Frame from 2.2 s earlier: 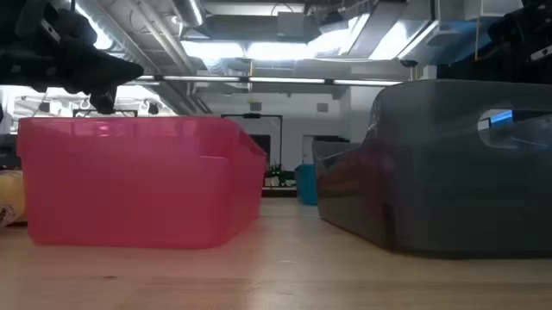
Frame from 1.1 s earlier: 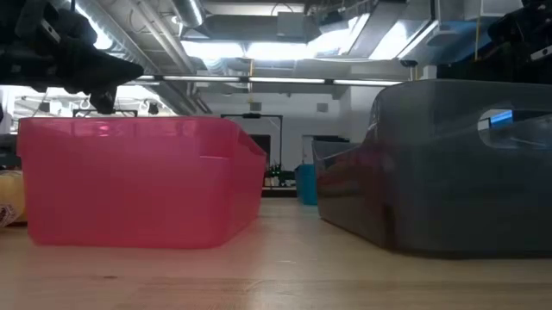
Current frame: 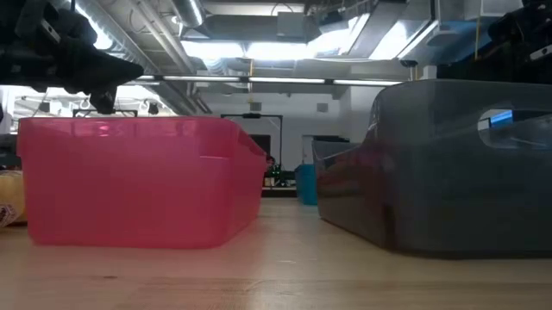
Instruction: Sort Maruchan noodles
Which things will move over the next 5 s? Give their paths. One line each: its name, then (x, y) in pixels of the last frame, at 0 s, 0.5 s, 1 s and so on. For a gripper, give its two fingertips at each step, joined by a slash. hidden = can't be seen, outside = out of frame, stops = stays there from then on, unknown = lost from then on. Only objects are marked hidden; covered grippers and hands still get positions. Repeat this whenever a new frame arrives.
robot's left gripper: (143, 72)/(143, 71) (146, 75)/(146, 75) (146, 75)/(146, 75) (146, 41)/(146, 41) (146, 3)/(146, 3) outside (151, 12)/(150, 8) (137, 66)/(135, 62) (117, 116)/(114, 115) (128, 155)/(126, 154) (134, 173)/(134, 173)
robot's right gripper: (439, 72)/(437, 74) (444, 68)/(442, 69) (438, 75)/(436, 76) (438, 34)/(437, 36) (435, 7)/(434, 10) (413, 5)/(412, 7) (411, 9)/(409, 15) (411, 33)/(408, 52) (412, 33)/(408, 53) (414, 29)/(409, 51) (415, 29)/(410, 51)

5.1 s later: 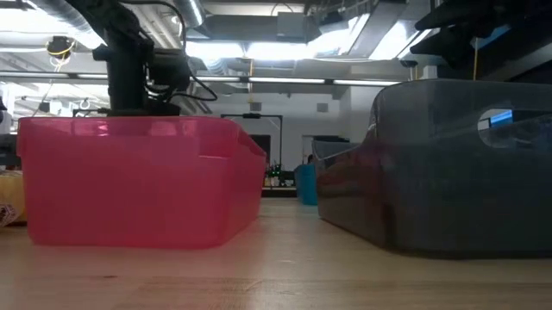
robot's left gripper: (136, 175)/(135, 175) (134, 178)/(134, 178) (135, 176)/(135, 176) (148, 146)/(148, 146) (139, 157)/(140, 157) (107, 167)/(112, 165) (103, 184)/(112, 180) (113, 188)/(122, 182) (121, 187)/(122, 186) (137, 160)/(138, 160) (148, 128)/(148, 128)

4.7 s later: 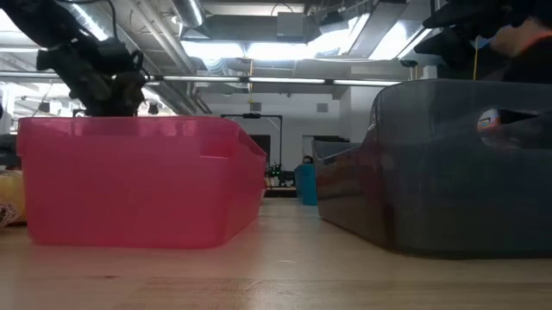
pink plastic bin: (141, 181) (141, 181) (141, 181) (141, 181) (141, 181) (143, 181) (169, 180) stops
yellow Maruchan noodle packet: hidden (169, 125) (185, 107) (200, 90) (213, 86) (223, 104) (233, 120) (234, 126) (235, 146) (233, 159) (233, 159)
robot's left gripper: (142, 143)/(142, 143) (160, 102)/(160, 102) (164, 63)/(164, 63) (177, 35)/(177, 35) (181, 65)/(181, 65) (189, 78)/(189, 78) (190, 106)/(190, 98) (191, 118)/(191, 110) (194, 126)/(195, 120) (181, 132)/(183, 125) (166, 131)/(170, 130)

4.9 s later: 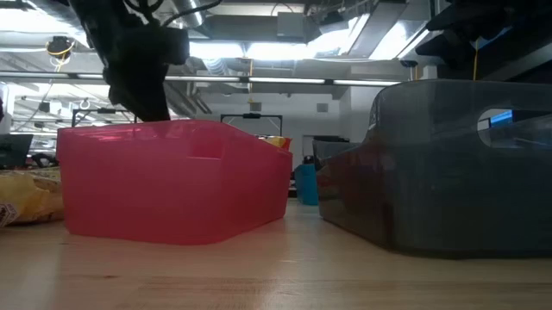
robot's left gripper: (165, 133)/(168, 131) (158, 132)/(164, 133) (175, 161)/(181, 158) (169, 106)/(171, 100) (132, 100)/(132, 93) (123, 89)/(122, 81) (123, 88)/(122, 79) (122, 86)/(121, 77) stops
robot's right gripper: (427, 31)/(417, 54) (425, 33)/(416, 55) (420, 36)/(414, 57) (363, 38)/(367, 52) (302, 57)/(312, 67) (261, 103)/(269, 111) (236, 123)/(245, 133) (233, 149)/(248, 156) (235, 175)/(251, 178) (238, 181)/(247, 183) (241, 181)/(241, 181)

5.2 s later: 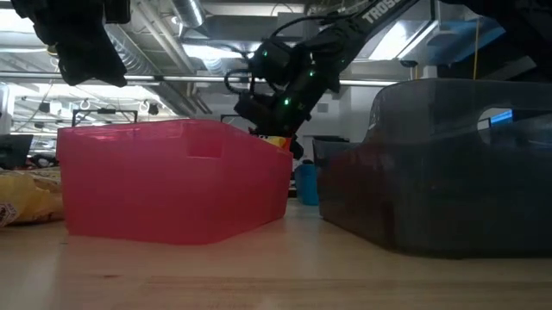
red Maruchan noodle packet: hidden (227, 133) (226, 62) (211, 41) (204, 68) (216, 106) (222, 127) (223, 131) (221, 130) (217, 128) (205, 123)
robot's left gripper: (125, 84)/(124, 74) (128, 87)/(127, 79) (128, 92)/(128, 85) (126, 94)/(126, 87) (123, 92)/(123, 85) stops
robot's right gripper: (242, 171)/(242, 171) (244, 123)/(244, 123) (250, 56)/(250, 56) (234, 17)/(234, 17) (240, 72)/(240, 72) (245, 85)/(249, 88) (232, 81)/(249, 93) (210, 63)/(237, 84) (230, 79)/(253, 101) (247, 116)/(268, 134) (244, 113)/(254, 122)

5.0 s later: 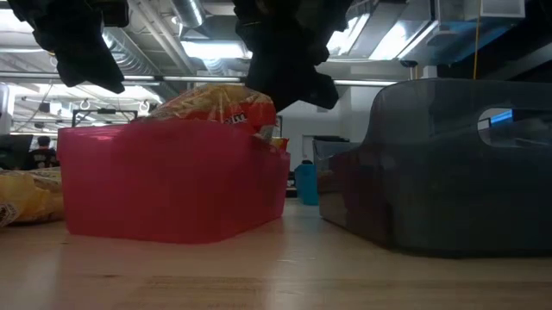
red Maruchan noodle packet: (205, 123) (203, 120) (197, 109) (217, 144) (216, 147) (216, 150) (215, 150) (214, 151) (210, 152) (206, 152) (203, 152)
robot's right gripper: (244, 113)/(254, 122) (239, 108)/(239, 108) (226, 56)/(226, 56) (232, 110)/(233, 110) (223, 68)/(235, 79) (219, 85)/(243, 109) (219, 110)/(246, 131) (211, 131)/(239, 155) (206, 128)/(234, 154) (209, 133)/(214, 138) (209, 134)/(211, 135)

